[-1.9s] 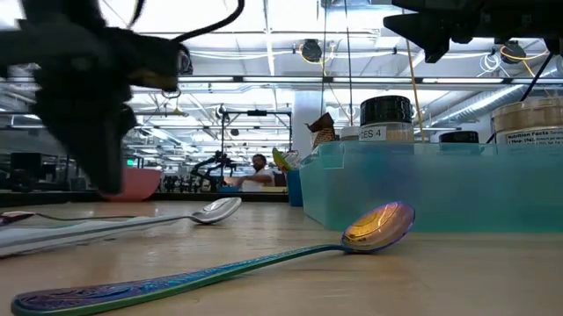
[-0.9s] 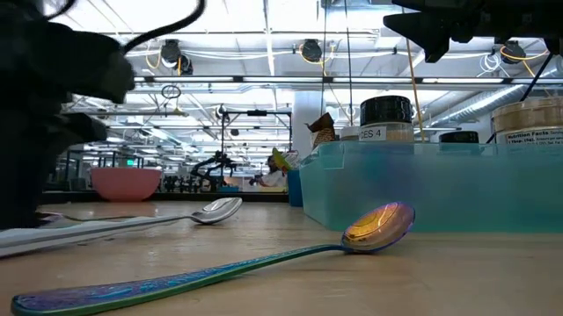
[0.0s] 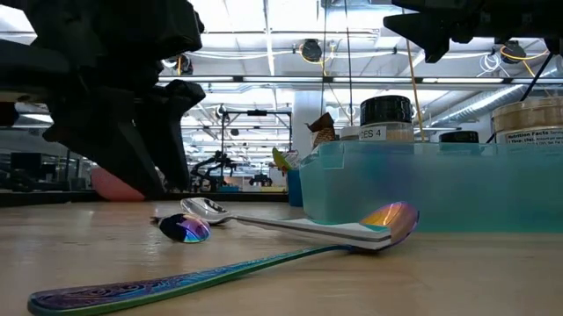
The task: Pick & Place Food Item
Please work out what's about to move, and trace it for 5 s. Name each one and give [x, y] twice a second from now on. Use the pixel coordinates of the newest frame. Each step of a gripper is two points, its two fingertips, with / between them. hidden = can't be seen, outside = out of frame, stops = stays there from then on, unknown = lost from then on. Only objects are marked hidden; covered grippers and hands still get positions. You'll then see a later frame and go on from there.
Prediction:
small iridescent spoon: [181, 227] [181, 228] [172, 223] [209, 156] [259, 75] [255, 76] [252, 81] [257, 86] [266, 92] stops
robot's left gripper: [183, 185]/[156, 194] [189, 223]/[152, 238] [140, 253]/[138, 254] [151, 140]/[150, 140] [262, 72]/[262, 72] [259, 75]/[259, 75] [255, 81]/[255, 82] [258, 83]/[258, 83] [271, 100]/[271, 101] [266, 95]/[266, 96] [273, 96]/[273, 97]
robot's right gripper: [391, 0]/[383, 21] [391, 1]/[383, 21] [391, 1]/[383, 21] [391, 0]/[383, 21] [335, 19]/[336, 45] [295, 65]/[299, 93] [294, 58]/[295, 88] [290, 58]/[293, 87] [289, 62]/[293, 90] [290, 69]/[292, 84] [291, 76]/[292, 82]

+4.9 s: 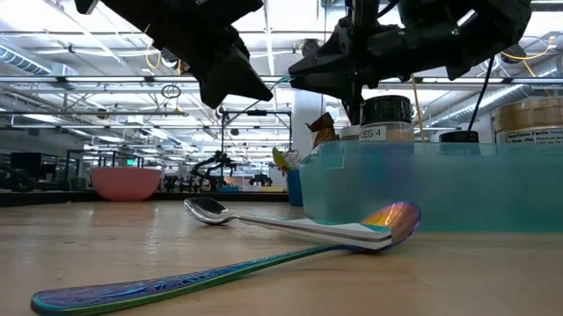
small iridescent spoon: [265, 95] [278, 97] [355, 95] hidden hidden hidden hidden hidden hidden hidden hidden
silver spoon with white handle: [289, 225] [289, 225] [289, 225] [289, 225] [289, 225] [289, 225] [277, 221] [262, 173] [246, 95] [241, 84] [238, 89]
iridescent spoon with ornate handle: [230, 266] [230, 266] [230, 266] [230, 266] [230, 266] [230, 266] [345, 240] [384, 234] [354, 245] [347, 248] [347, 248]
robot's left gripper: [271, 95]/[271, 96] [272, 86]/[274, 88] [264, 80]/[270, 83] [269, 104]/[277, 102] [271, 111]/[273, 105] [269, 173]/[230, 184] [235, 247]/[209, 260] [204, 197]/[202, 198] [241, 81]/[241, 82] [240, 91]/[240, 92] [236, 94]/[236, 96]
robot's right gripper: [290, 73]/[292, 83] [302, 69]/[302, 69] [373, 66]/[373, 66] [373, 122]/[374, 123] [364, 113]/[370, 122] [362, 31]/[359, 50] [363, 31]/[360, 49] [361, 36]/[359, 53] [334, 61]/[335, 83] [308, 54]/[309, 78] [307, 53]/[308, 78]

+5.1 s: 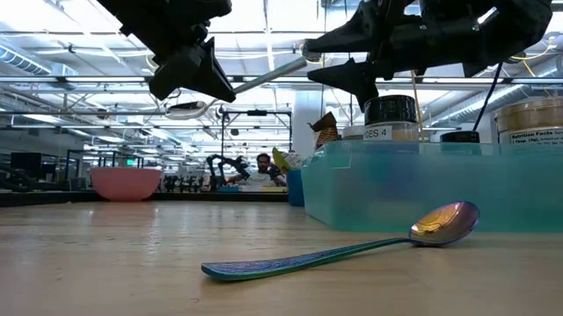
silver spoon with white handle: [238, 90] [241, 89] [244, 87] [246, 86] [246, 87] [244, 88] [274, 51] [315, 23] [368, 70] [389, 109] hidden
robot's left gripper: [235, 96]/[235, 98] [236, 97]/[236, 98] [238, 99]/[238, 101] [247, 91]/[247, 92] [247, 91]/[247, 93] [247, 90]/[247, 93] [245, 16]/[248, 15] outside outside [172, 32]/[160, 8] [172, 35]/[160, 11]
robot's right gripper: [308, 52]/[308, 76] [303, 54]/[306, 77] [300, 56]/[305, 78] [300, 58]/[305, 80] [301, 66]/[303, 74] [301, 66]/[302, 69] [312, 55]/[313, 57] outside [408, 39]/[409, 41] [403, 86]/[404, 88] [384, 112]/[386, 114]

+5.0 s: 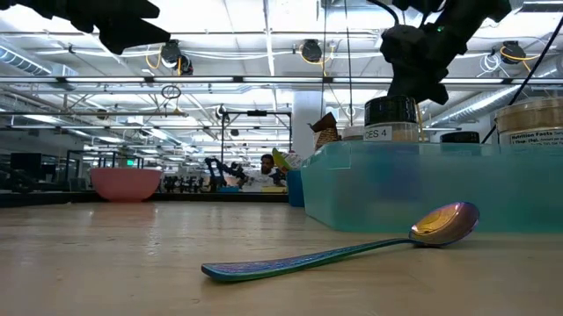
iridescent spoon with ornate handle: [347, 248] [347, 248] [347, 248] [347, 248] [347, 248] [347, 248] [324, 244] [286, 239] [255, 235] stops
robot's left gripper: [172, 35]/[160, 11] [172, 35]/[160, 12] [171, 38]/[162, 8] [203, 37]/outside [304, 101]/[201, 76] [309, 159]/[306, 160] [278, 259]/[275, 260] outside [64, 252]/[61, 253] [140, 196]/[124, 197] [271, 199]/[240, 209]
robot's right gripper: [384, 112]/[386, 114] [373, 114]/[377, 119] [350, 68]/[354, 79] outside outside outside outside outside outside outside/[345, 7] outside

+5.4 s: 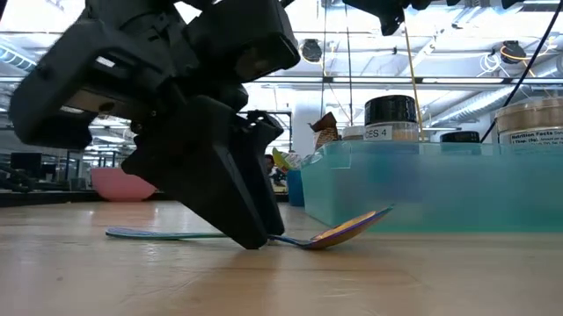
iridescent spoon with ornate handle: [253, 233] [214, 170] [202, 104] [218, 89] [223, 92] [229, 90] [239, 82] [287, 67] [376, 112] hidden hidden
robot's left gripper: [239, 274]/[215, 288] [188, 238]/[187, 238] [217, 83]/[217, 83] [234, 89]/[234, 89] [236, 93]/[236, 93] [247, 87]/[247, 88] [254, 83]/[254, 83] outside [180, 21]/[171, 1] [166, 15]/outside [162, 12]/outside
robot's right gripper: outside outside [342, 8]/[339, 29] [298, 60]/[303, 84] [275, 66]/[283, 92] [278, 79]/[282, 91] [281, 92]/[281, 92] [322, 65]/[322, 65] [405, 98]/[405, 98] [387, 141]/[387, 141] [383, 114]/[390, 119]

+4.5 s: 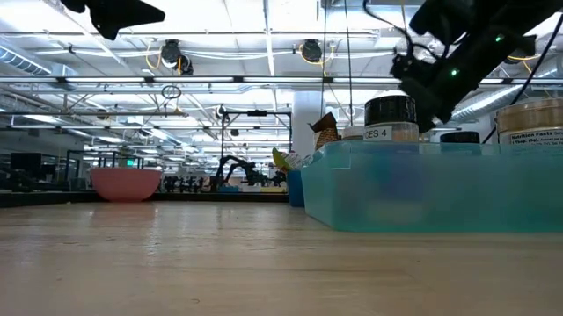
robot's left gripper: [166, 15]/outside [162, 12]/outside [127, 35]/[108, 16] [123, 56]/[103, 38] [122, 58]/[98, 40] [124, 67]/[103, 57] stops
robot's right gripper: [387, 141]/[387, 141] [383, 114]/[390, 119] [422, 63]/[418, 83] [423, 83]/[413, 98] [438, 77]/[425, 89] [441, 79]/[428, 89] stops

